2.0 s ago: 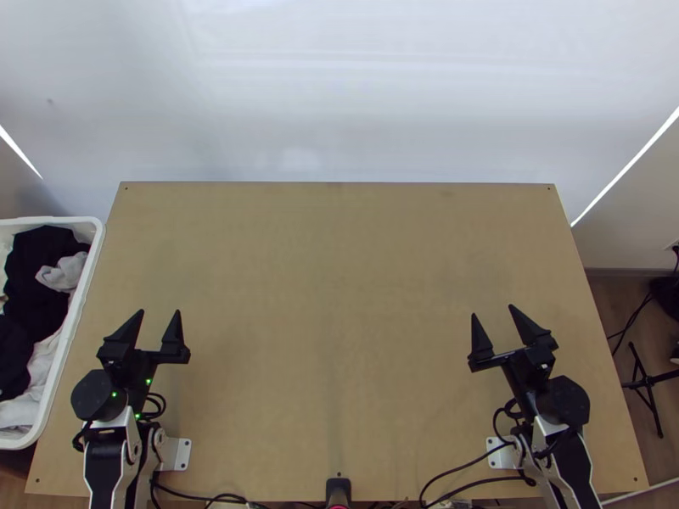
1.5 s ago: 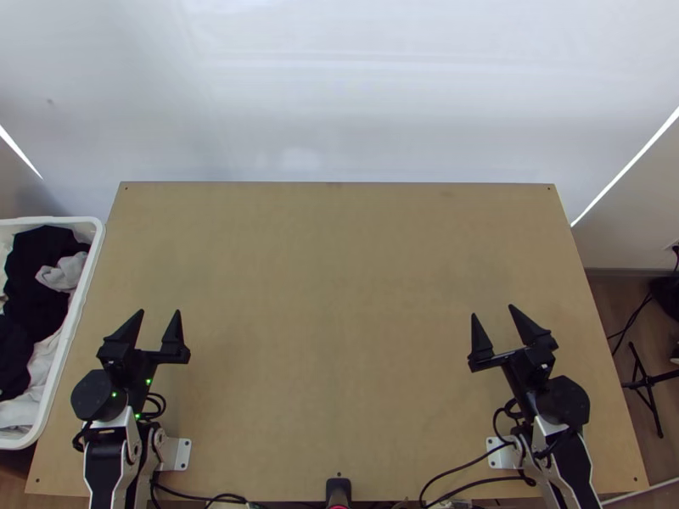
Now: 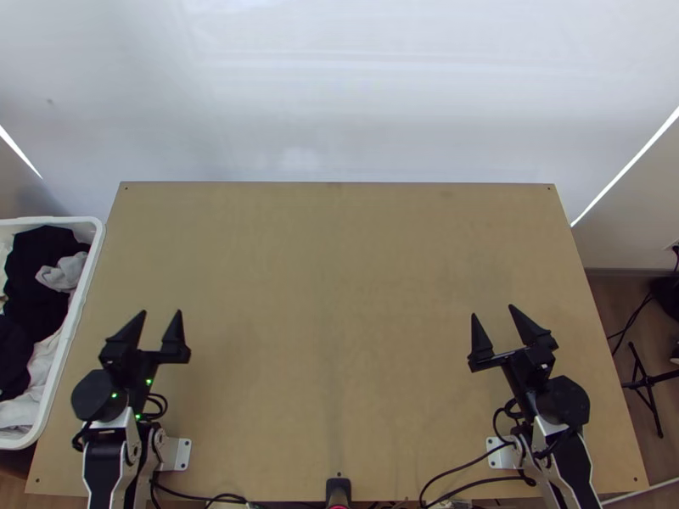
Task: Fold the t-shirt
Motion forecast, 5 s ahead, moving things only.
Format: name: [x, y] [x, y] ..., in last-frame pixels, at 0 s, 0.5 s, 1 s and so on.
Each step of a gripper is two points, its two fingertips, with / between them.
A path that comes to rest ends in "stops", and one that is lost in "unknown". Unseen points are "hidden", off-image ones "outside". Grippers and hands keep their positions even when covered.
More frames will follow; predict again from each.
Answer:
grey t-shirt: [59, 276] [59, 276] [59, 276] [59, 276] [60, 276] [60, 274] [60, 269] [113, 277] [167, 286] [212, 294] [245, 303]
robot's left gripper: [149, 311]/[185, 312] [90, 270]/[132, 260] [28, 256]/[64, 229] [28, 276]/[53, 248] [49, 282]/[70, 258] [59, 264]/[62, 262] outside [33, 163]/[33, 162] [229, 232]/[229, 232] [325, 327]/[325, 327] [371, 329]/[372, 329]

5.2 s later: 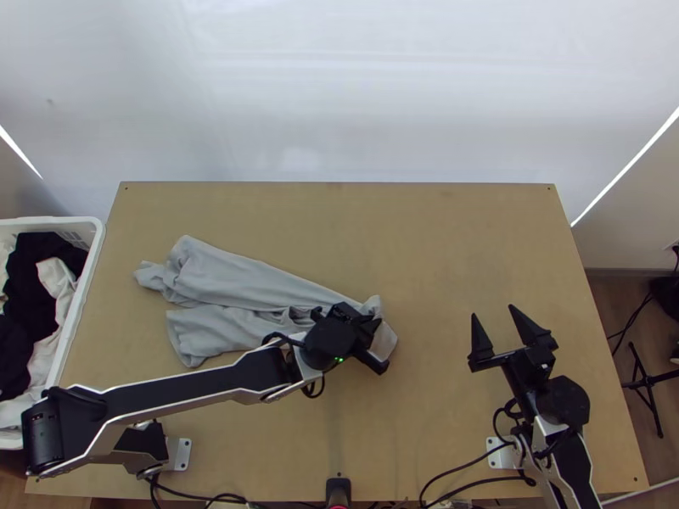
robot's left gripper: [385, 325]/[386, 326] [322, 260]/[359, 283] [169, 235]/[215, 244] [110, 285]/[156, 283] [98, 302]/[145, 297] [96, 294]/[143, 288] [101, 297]/[147, 290] [104, 301]/[149, 293] [101, 302]/[145, 293] [102, 300]/[146, 291] [102, 295]/[146, 287]
robot's right gripper: [469, 315]/[509, 305] [469, 315]/[509, 305] [469, 315]/[509, 305] [469, 315]/[509, 305] [469, 314]/[509, 305] [494, 301]/[539, 293] [454, 260]/[496, 245] [338, 323]/[365, 292] [291, 322]/[316, 309] [276, 322]/[297, 318] [273, 319]/[300, 312]

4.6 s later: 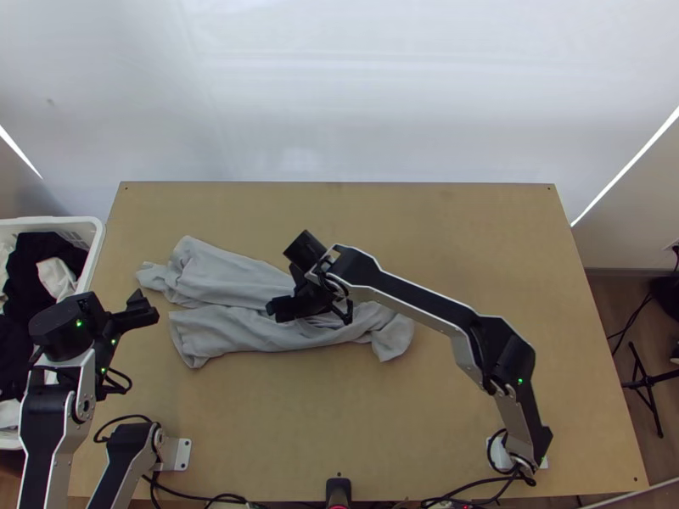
grey t-shirt: [265, 308] [265, 308] [265, 308] [295, 304] [319, 301] [320, 301] [321, 301] [321, 301] [323, 301] [336, 300] [368, 298]
robot's left gripper: [102, 299]/[146, 290] [102, 294]/[147, 286] [102, 292]/[146, 284] [104, 284]/[148, 277] [107, 273]/[151, 267] [106, 268]/[151, 263] [104, 265]/[149, 260] [105, 264]/[150, 259] [108, 265]/[152, 260] [158, 301]/[195, 300] [192, 296]/[226, 296]
robot's right gripper: [274, 322]/[295, 317] [276, 320]/[302, 313] [296, 315]/[300, 314] [383, 276]/[383, 277] [413, 338]/[414, 338] [396, 319]/[418, 307] [348, 285]/[363, 275] [344, 304]/[363, 296] [358, 311]/[361, 310] [387, 288]/[387, 288] [442, 279]/[443, 279]

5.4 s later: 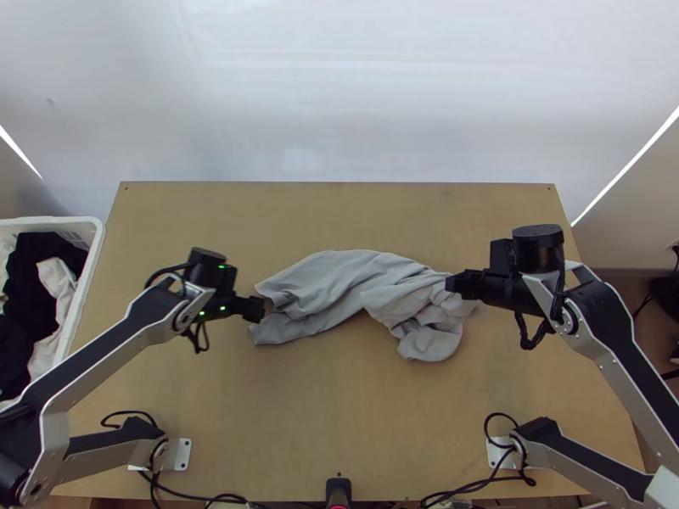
grey t-shirt: [370, 298] [370, 298] [369, 298] [357, 288] [343, 276] [351, 302] [354, 313] [349, 302] [348, 291] [351, 293] [357, 305]
robot's left gripper: [234, 299]/[266, 309] [263, 295]/[295, 305] [283, 303]/[284, 303] [248, 217]/[248, 217] [250, 186]/[250, 186] [239, 221]/[239, 221] [224, 251]/[224, 251] [242, 178]/[242, 178] [303, 164]/[303, 164] [302, 178]/[302, 178] [286, 214]/[308, 217]
robot's right gripper: [448, 280]/[449, 280] [445, 279]/[446, 279] [442, 280]/[443, 280] [441, 282]/[442, 282] [439, 292]/[440, 292] [427, 345]/[428, 345] [423, 378]/[424, 377] [428, 342]/[429, 341] [430, 340]/[431, 339] [431, 341]/[431, 340] [422, 359]/[428, 354]

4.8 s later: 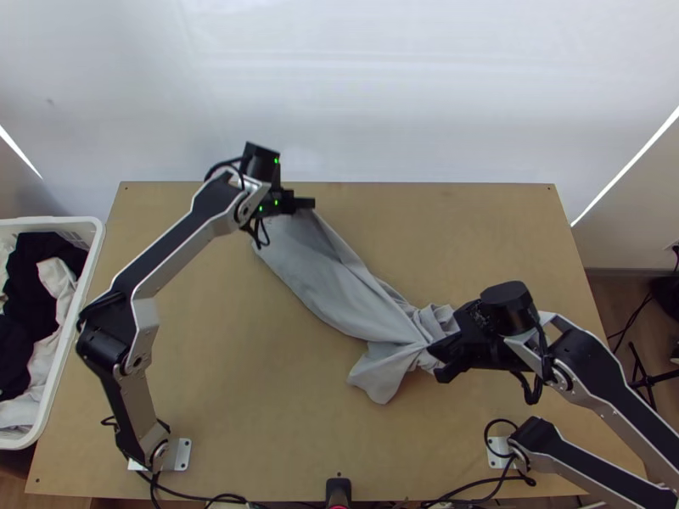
grey t-shirt: [355, 302] [360, 308] [364, 313] [364, 313] [364, 312] [366, 300] [388, 292] [398, 291] stops
robot's left gripper: [295, 204]/[295, 204] [278, 215]/[312, 220] [263, 226]/[297, 231] [254, 222]/[290, 227] [251, 218]/[287, 223] [242, 211]/[278, 216] [240, 217]/[276, 222] [243, 262]/[274, 274] [251, 255]/[276, 279] [259, 262]/[271, 295] [267, 262]/[272, 287]
robot's right gripper: [426, 351]/[427, 350] [419, 372]/[438, 357] [430, 393]/[447, 382] [428, 403]/[444, 392] [427, 386]/[428, 386] [457, 320]/[457, 320] [530, 277]/[530, 277] [546, 284]/[547, 284] [539, 284]/[539, 284] stops

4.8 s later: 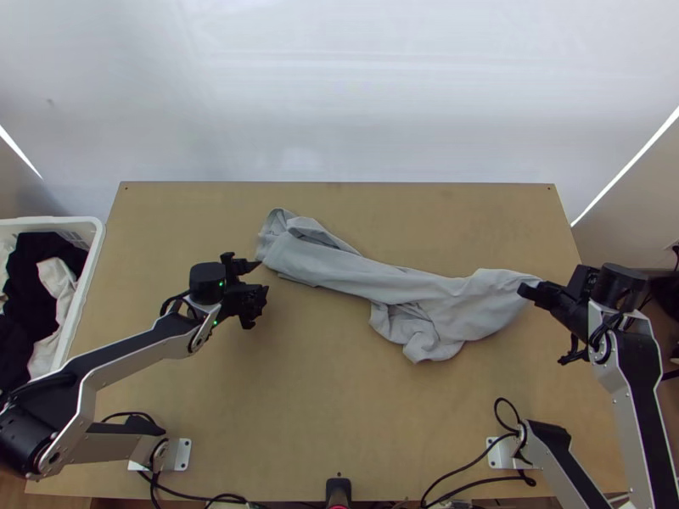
grey t-shirt: [397, 292] [397, 292] [397, 292] [397, 292] [397, 292] [396, 288] [387, 272] [367, 265] [349, 274] [342, 345] [333, 375]
robot's left gripper: [265, 264]/[271, 291] [267, 257]/[271, 276] [267, 253]/[271, 271] [269, 257]/[273, 275] [270, 251]/[274, 269] [270, 249]/[270, 249] [210, 205]/[210, 205] [115, 169]/[115, 169] outside outside [132, 261]/[132, 261]
robot's right gripper: [536, 284]/[537, 284] [537, 284]/[537, 284] [537, 285]/[537, 285] [538, 286]/[538, 286] [538, 288]/[538, 288] [538, 289]/[538, 289] [555, 243]/[555, 243] [592, 166]/[592, 166] outside outside [523, 265]/[523, 265]

